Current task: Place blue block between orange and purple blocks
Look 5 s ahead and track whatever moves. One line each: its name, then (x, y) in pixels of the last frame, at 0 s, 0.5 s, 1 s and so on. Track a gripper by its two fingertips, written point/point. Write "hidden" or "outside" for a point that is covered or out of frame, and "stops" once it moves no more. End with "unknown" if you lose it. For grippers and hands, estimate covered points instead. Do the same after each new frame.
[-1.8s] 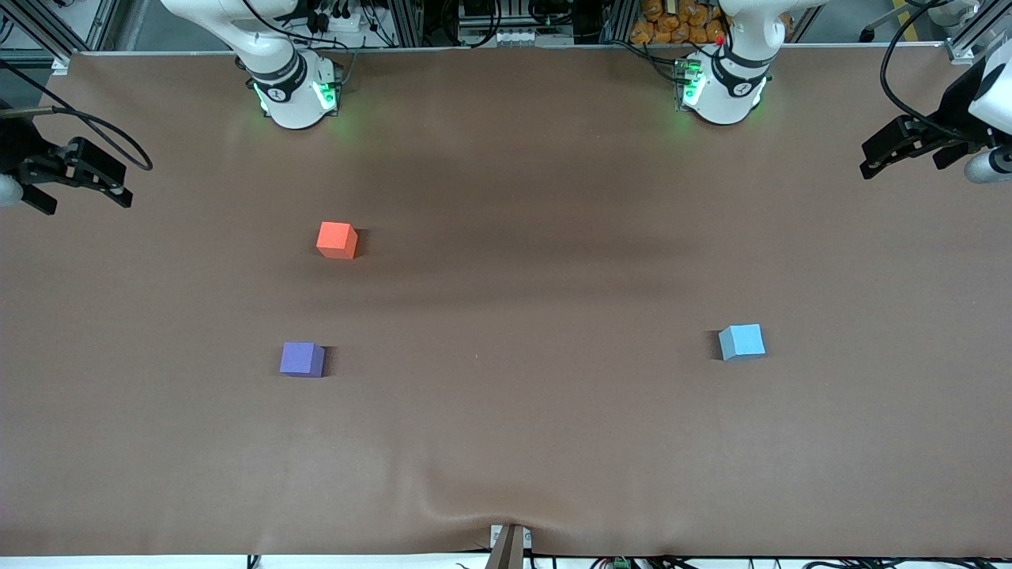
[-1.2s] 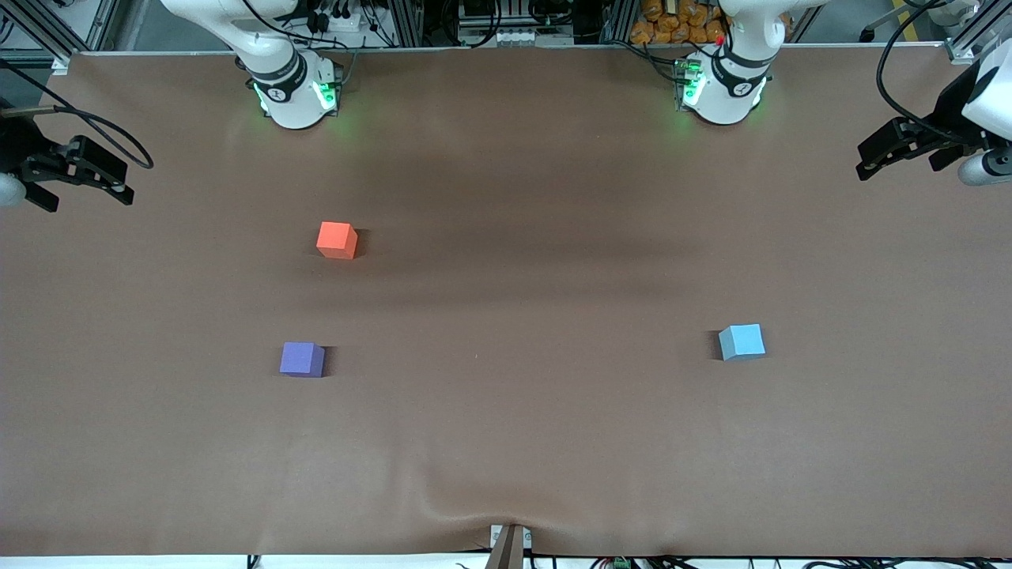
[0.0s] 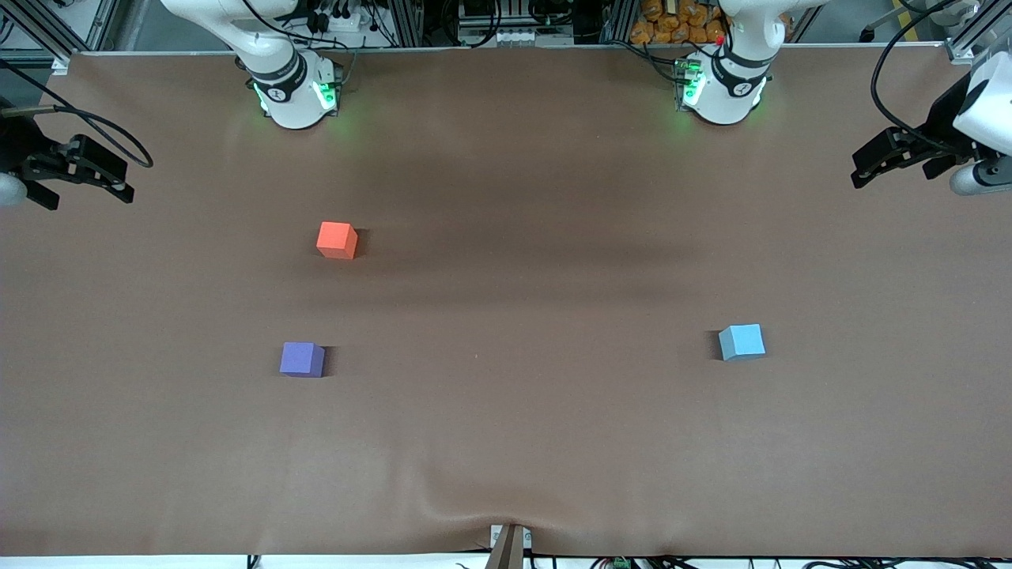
light blue block: (742, 341) (742, 341) (742, 341) (742, 341) (742, 341) (742, 341) (742, 341) (741, 342) (735, 343) (695, 342) (607, 321)
robot's left gripper: (857, 183)/(922, 174) (837, 217)/(897, 209) (814, 262)/(868, 254) (788, 316)/(834, 307) (759, 327)/(801, 320) (744, 332)/(784, 326) (736, 345)/(775, 339) (724, 347)/(762, 341) (728, 346)/(751, 342) (686, 345)/(709, 341) (600, 330)/(623, 321)

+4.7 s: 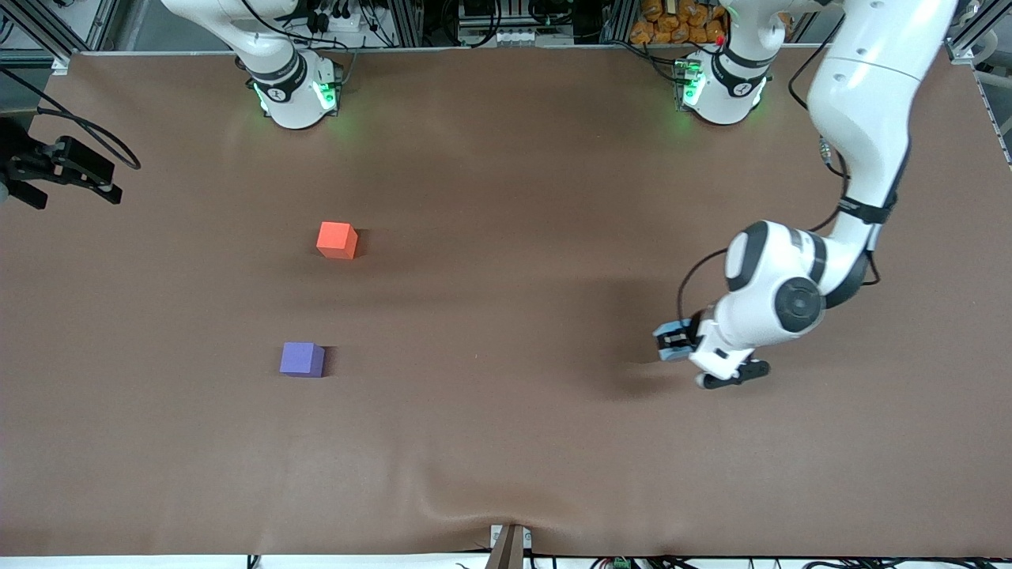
light blue block: (675, 340) (572, 312) (489, 298) (464, 293) (463, 292) (463, 292) (463, 292) (463, 292) (463, 292) (461, 292) (447, 293)
robot's left gripper: (665, 343)/(687, 337) (563, 314)/(587, 306) (473, 293)/(497, 288) (457, 289)/(480, 286) (443, 296)/(486, 291) (591, 319)/(642, 301) (795, 261)/(858, 246) (891, 205)/(962, 192) (920, 189)/(988, 182) (902, 188)/(970, 183) (890, 190)/(957, 186)
robot's right gripper: (47, 202)/(116, 197) (47, 202)/(117, 197) (47, 202)/(116, 197) (48, 202)/(117, 197) (48, 202)/(118, 197) (58, 206)/(127, 200) (102, 231)/(166, 221) (235, 286)/(286, 270) (388, 292)/(434, 283) (443, 292)/(485, 283) (441, 294)/(482, 285)

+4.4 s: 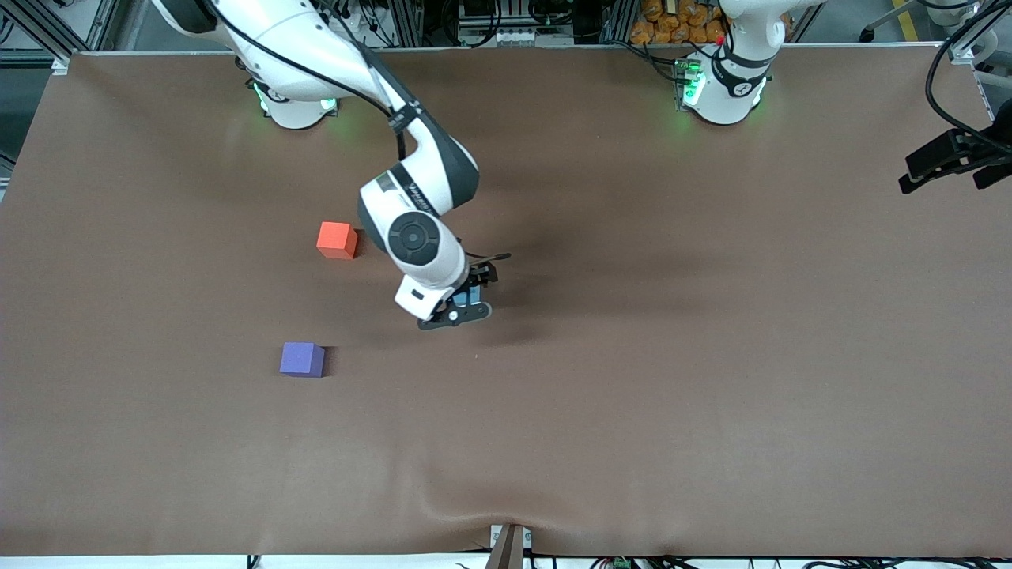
light blue block: (463, 292) (448, 293) (433, 293) (418, 294) (367, 293) (318, 293) stops
robot's left gripper: (905, 188)/(974, 182) (889, 190)/(956, 185) (907, 192)/(974, 185) (893, 188)/(961, 184) (884, 180)/(951, 176) (880, 161)/(949, 156) (871, 161)/(940, 156) (882, 165)/(951, 159) (879, 171)/(947, 165) stops
robot's right gripper: (440, 293)/(482, 283) (442, 294)/(483, 285) (444, 295)/(485, 290) (408, 292)/(434, 293) (286, 292)/(312, 297) (304, 288)/(327, 293) (311, 291)/(333, 295) (310, 294)/(332, 297) (307, 293)/(331, 297) (260, 296)/(307, 302) (122, 299)/(174, 299)

